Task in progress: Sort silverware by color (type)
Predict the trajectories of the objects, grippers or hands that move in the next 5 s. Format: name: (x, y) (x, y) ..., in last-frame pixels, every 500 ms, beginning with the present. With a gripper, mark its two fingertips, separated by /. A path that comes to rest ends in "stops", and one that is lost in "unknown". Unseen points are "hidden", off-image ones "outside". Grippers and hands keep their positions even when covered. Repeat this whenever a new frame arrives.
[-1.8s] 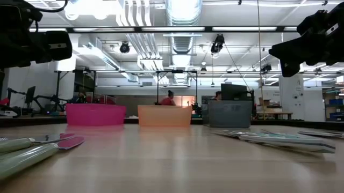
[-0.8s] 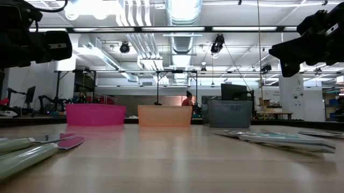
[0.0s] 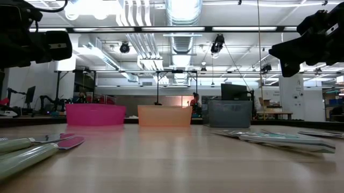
robot's left gripper: (42, 55)/(31, 56) (42, 55)/(31, 56) (42, 55)/(31, 56) (42, 55)/(31, 56) (48, 40)/(38, 41) outside (113, 37)/(112, 33) (115, 28)/(115, 24) (126, 27)/(125, 26) (122, 25)/(122, 23) (124, 29)/(124, 28)
robot's right gripper: (264, 65)/(262, 67) (264, 65)/(262, 67) (264, 65)/(262, 67) (264, 65)/(262, 67) (263, 61)/(261, 64) (261, 30)/(259, 34) (246, 37)/(245, 40) (224, 38)/(225, 42) (226, 47)/(228, 50) (226, 65)/(230, 68) (214, 89)/(219, 91)

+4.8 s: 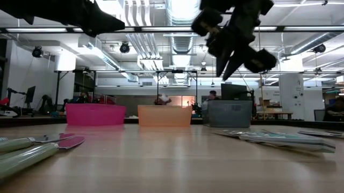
white and teal patterned knife: (295, 137) (295, 137) (295, 137) (295, 137) (295, 137) (298, 137) (301, 136) (303, 132) (289, 109) (245, 86) (226, 74)
robot's left gripper: (123, 27)/(123, 26) (125, 31)/(125, 29) (129, 34)/(129, 33) (129, 33)/(129, 32) (130, 31)/(130, 30) stops
robot's right gripper: (211, 84)/(215, 86) (287, 105)/(291, 105) (269, 118)/(269, 118) (266, 120)/(278, 119) (257, 122)/(274, 120) (268, 136)/(284, 135) (272, 146)/(279, 146) (272, 144)/(273, 144) (250, 104)/(251, 104) (224, 91)/(225, 91) (204, 77)/(204, 77)

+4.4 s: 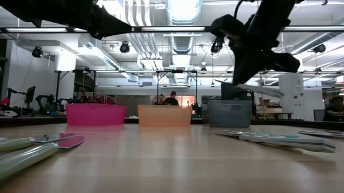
white and teal patterned knife: (249, 88) (230, 76) (210, 64) (203, 63) (217, 77) (226, 87) (233, 92) (239, 95) (240, 100) (238, 101) (235, 102)
robot's right gripper: (228, 91)/(228, 91) (209, 84)/(209, 84) (194, 59)/(194, 59) (196, 62)/(197, 62) (217, 82)/(217, 82) (215, 94)/(215, 94) (222, 98)/(222, 98) (228, 102)/(228, 102) (228, 106)/(228, 106) (222, 108)/(222, 108) (220, 108)/(220, 108)

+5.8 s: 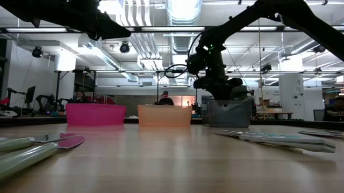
robot's left gripper: (128, 35)/(129, 34) (128, 35)/(129, 34) (125, 47)/(125, 45) (108, 50)/(107, 44) (45, 57)/(47, 46) outside outside outside outside/(0, 128) outside/(11, 131) outside/(13, 134)
robot's right gripper: (218, 108)/(222, 108) (210, 91)/(214, 91) (190, 47)/(193, 49) (188, 6)/(188, 11) (204, 23)/(203, 25) (207, 28)/(205, 29) (210, 29)/(208, 30) stops

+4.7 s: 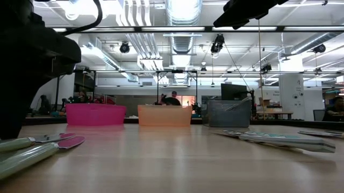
green-handled knife: (35, 139) (35, 139) (35, 139) (40, 135) (41, 134) (36, 135) (34, 136) (34, 136) (34, 135) (31, 133) (37, 133)
green-handled knife: (31, 143) (31, 143) (31, 143) (34, 142) (35, 142) (35, 142) (35, 142) (35, 142) (35, 142) (36, 141) (38, 141)
robot's left gripper: outside/(10, 134) outside/(11, 136) outside/(4, 138) outside outside outside outside outside outside outside outside

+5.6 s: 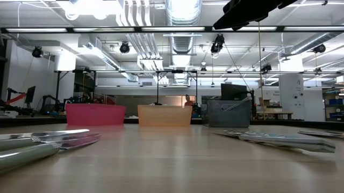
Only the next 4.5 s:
green-handled knife: (43, 134) (40, 133) (39, 133) (39, 134) (39, 134) (37, 134) (33, 133) stops
robot's right gripper: (211, 32)/(209, 33) (211, 32)/(209, 33) (211, 31)/(209, 32) (210, 30)/(208, 31) (209, 28)/(207, 29) (208, 29)/(206, 30) (208, 29)/(206, 30) (208, 30)/(207, 31) (209, 31)/(207, 32) (192, 15)/(191, 18)

